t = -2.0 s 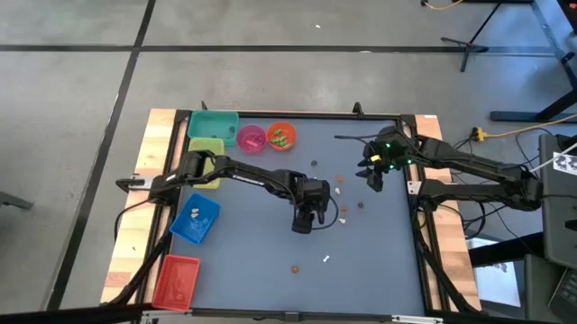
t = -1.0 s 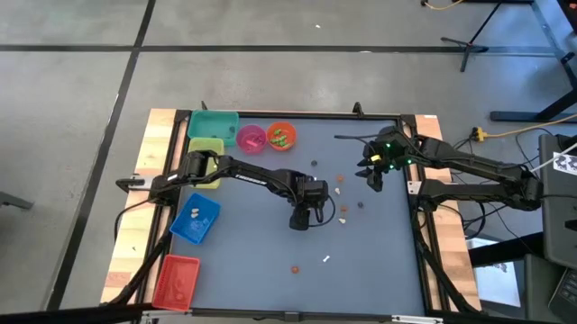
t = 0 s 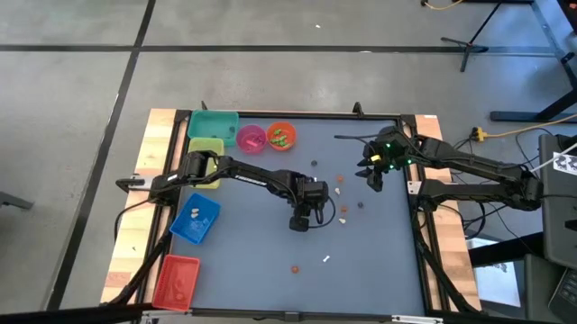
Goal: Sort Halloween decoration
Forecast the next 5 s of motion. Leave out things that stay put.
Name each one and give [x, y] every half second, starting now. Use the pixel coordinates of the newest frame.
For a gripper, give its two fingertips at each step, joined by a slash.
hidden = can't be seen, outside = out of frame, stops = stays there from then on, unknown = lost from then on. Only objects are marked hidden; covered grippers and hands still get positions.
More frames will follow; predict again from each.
robot's left gripper: [310, 208]/[309, 211] [310, 208]/[309, 211] [311, 205]/[311, 208] [294, 198]/[294, 201] [265, 200]/[265, 204] [211, 197]/[212, 200] [191, 209]/[194, 211] [192, 207]/[197, 212] [193, 200]/[200, 207] [198, 201]/[206, 208] [200, 202]/[208, 208]
robot's right gripper: [356, 175]/[358, 166] [356, 175]/[358, 166] [356, 175]/[358, 166] [356, 175]/[358, 166] [357, 175]/[359, 167] [356, 175]/[359, 167] [356, 175]/[359, 167] [355, 173]/[357, 165] [352, 171]/[354, 162] [349, 165]/[353, 158] [346, 166]/[352, 161]

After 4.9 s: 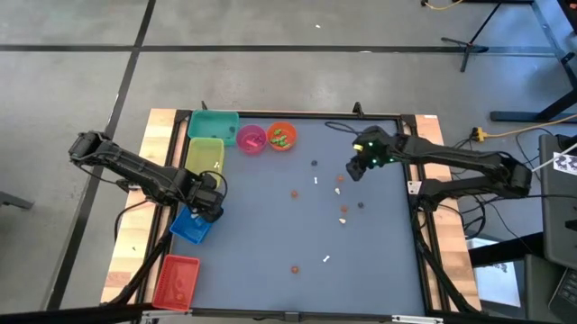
small orange pumpkin: [340, 179] hidden hidden hidden hidden hidden hidden hidden hidden hidden [282, 169]
robot's left gripper: [200, 202]/[208, 208] [202, 200]/[209, 207] [203, 200]/[210, 207] [203, 200]/[210, 207] [203, 200]/[211, 207] [204, 200]/[211, 207] [204, 200]/[211, 207] [212, 201]/[219, 208] [248, 197]/[252, 206] [269, 184]/[270, 197] [273, 171]/[274, 184]
robot's right gripper: [346, 166]/[352, 160] [338, 172]/[344, 166] [338, 178]/[344, 172] [338, 179]/[344, 173] [336, 182]/[342, 175] [336, 183]/[342, 176] [338, 182]/[341, 178] [331, 183]/[334, 179] [314, 178]/[317, 174] [287, 181]/[287, 177] [282, 170]/[281, 167]

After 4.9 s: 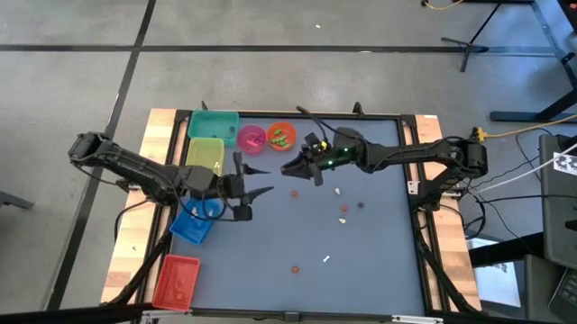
robot's left gripper: [272, 174]/[274, 187] [281, 165]/[283, 178] [282, 165]/[285, 178] [278, 162]/[282, 174] [282, 159]/[285, 171] [283, 154]/[286, 167] [283, 154]/[286, 166] [283, 156]/[285, 164] stops
robot's right gripper: [282, 172]/[282, 169] [281, 164]/[280, 161] [281, 164]/[280, 161] [281, 165]/[281, 162] [281, 163]/[280, 160] [280, 161]/[280, 158] stops

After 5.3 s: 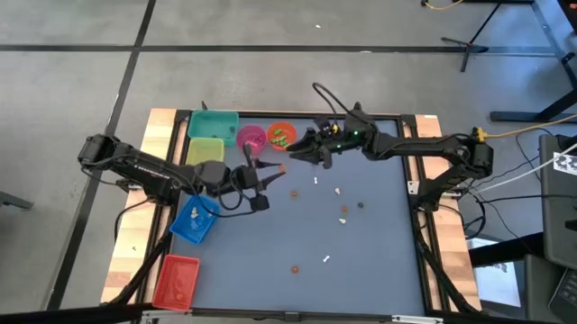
small orange pumpkin: [282, 168] [280, 189] hidden hidden hidden hidden hidden hidden [188, 281] stops
robot's left gripper: [284, 165]/[285, 172] [283, 185]/[283, 191] [272, 223]/[272, 229] [226, 272]/[226, 276] [179, 293]/[181, 297] [176, 284]/[179, 288] [183, 279]/[188, 285] [192, 274]/[198, 281] [217, 261]/[223, 265] [257, 198]/[262, 206] [294, 183]/[296, 194]
robot's right gripper: [290, 155]/[287, 149] [292, 157]/[289, 151] [292, 161]/[291, 156] [292, 161]/[291, 156] [292, 161]/[291, 156] [292, 162]/[291, 157] [292, 162]/[291, 157] [292, 162]/[291, 157] [292, 162]/[291, 157] [293, 164]/[291, 159] [303, 168]/[298, 163]

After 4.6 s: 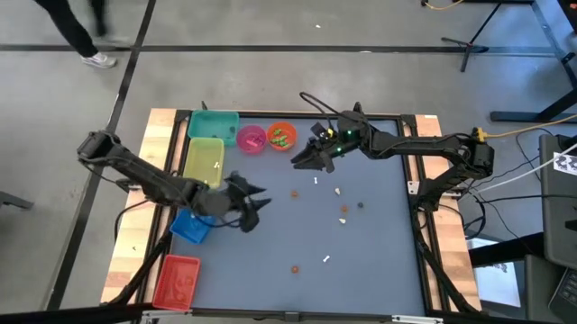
robot's left gripper: [267, 192]/[271, 201] [297, 184]/[299, 195] [297, 193]/[299, 202] [296, 187]/[299, 195] [295, 189]/[298, 198] [294, 192]/[297, 200] [294, 193]/[296, 198] [295, 194]/[296, 198] [299, 191]/[301, 196] [300, 193]/[301, 197] [251, 234]/[251, 239]
robot's right gripper: [294, 166]/[292, 161] [306, 165]/[301, 160] [311, 156]/[308, 150] [310, 150]/[311, 142] stops

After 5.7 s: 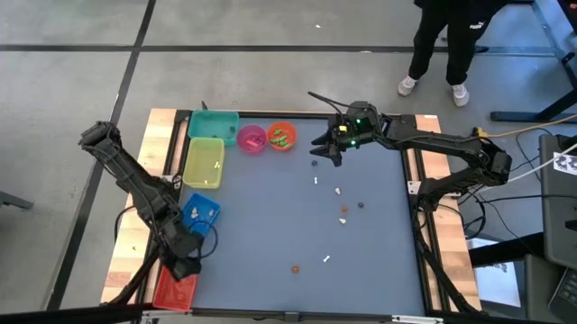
robot's left gripper: [174, 277]/[177, 280] [167, 280]/[170, 283] [169, 276]/[172, 279] [166, 274]/[173, 279] [170, 272]/[177, 278] [179, 269]/[187, 274] [185, 266]/[192, 271] [187, 265]/[194, 270] [187, 265]/[194, 270] [187, 265]/[194, 270] [195, 262]/[202, 266]
robot's right gripper: [311, 152]/[312, 144] [311, 152]/[312, 144] [311, 152]/[312, 144] [311, 152]/[313, 144] [311, 149]/[313, 139] [309, 155]/[311, 145] [313, 165]/[314, 154] [314, 169]/[315, 159] [314, 168]/[315, 160] [314, 166]/[315, 162] [313, 170]/[313, 167]

